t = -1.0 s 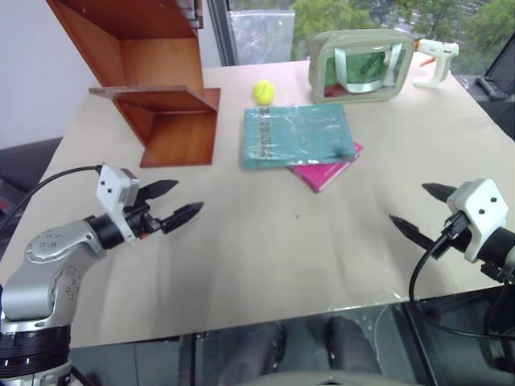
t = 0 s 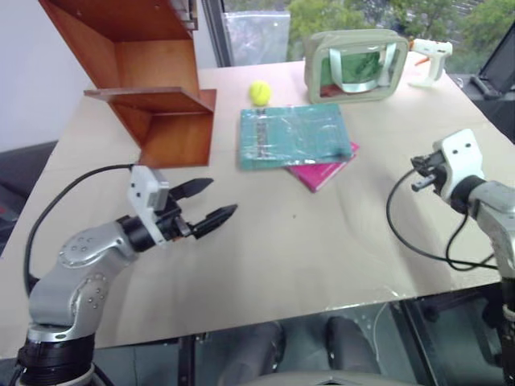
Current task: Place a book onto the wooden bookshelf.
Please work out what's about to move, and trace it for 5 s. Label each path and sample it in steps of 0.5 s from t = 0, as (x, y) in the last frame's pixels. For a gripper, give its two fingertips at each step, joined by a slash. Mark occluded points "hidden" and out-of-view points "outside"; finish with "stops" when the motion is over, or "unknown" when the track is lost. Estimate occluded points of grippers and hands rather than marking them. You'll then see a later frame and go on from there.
teal book: (294, 136) (283, 138) (270, 141) (277, 140) (279, 140) (285, 129) (299, 101) (324, 58) (211, 53) (133, 57) (132, 79)
left gripper: (214, 179)/(237, 205) (217, 180)/(243, 205) (214, 181)/(241, 204) (240, 179)/(261, 186) (273, 169)/(281, 160) (273, 150)/(280, 137) (276, 120)/(283, 115) (285, 81)/(292, 84) (191, 57)/(195, 68) (132, 47)/(133, 64) (129, 55)/(139, 104)
right gripper: (415, 167)/(410, 159) (368, 164)/(362, 157) (325, 165)/(320, 160) (361, 166)/(339, 190) (367, 163)/(335, 202) (368, 152)/(335, 191) (372, 139)/(336, 179) (378, 117)/(340, 162) (378, 114)/(340, 163) (373, 102)/(334, 157) (382, 89)/(347, 138)

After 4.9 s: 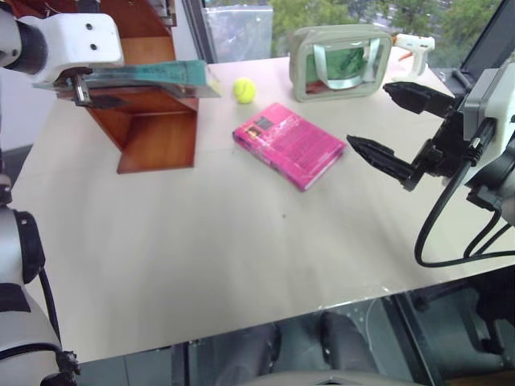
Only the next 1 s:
teal book: (131, 79) (134, 80) (143, 80)
left gripper: (123, 55)/(129, 102) (153, 59)/(179, 113) (218, 156)/(244, 181)
right gripper: (382, 86)/(347, 136) (379, 100)/(350, 148) (384, 175)/(355, 203)

